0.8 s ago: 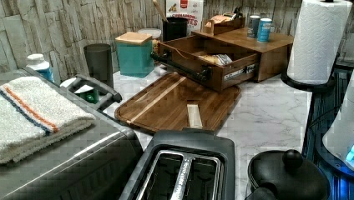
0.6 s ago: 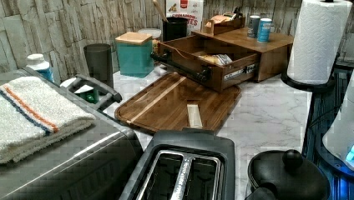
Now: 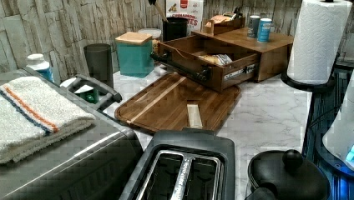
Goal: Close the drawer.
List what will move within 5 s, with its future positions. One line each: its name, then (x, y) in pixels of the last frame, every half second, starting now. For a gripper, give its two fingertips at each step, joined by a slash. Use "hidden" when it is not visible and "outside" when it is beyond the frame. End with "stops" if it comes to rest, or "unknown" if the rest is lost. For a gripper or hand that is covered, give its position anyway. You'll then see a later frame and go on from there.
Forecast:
wooden drawer with black handle: (206, 61) (206, 61) (206, 61) (206, 61) (206, 61) (210, 60) (215, 59) (224, 57) (232, 55) (236, 54) (236, 54)
black robot gripper: (150, 4)/(154, 4) (149, 33)/(152, 33) (152, 56)/(155, 55) (153, 68)/(157, 67) (157, 72)/(160, 72) (170, 74)/(173, 73) (179, 71)/(182, 71) (192, 68)/(195, 67) (203, 63)/(206, 62) (208, 61)/(211, 60) (208, 61)/(211, 60)

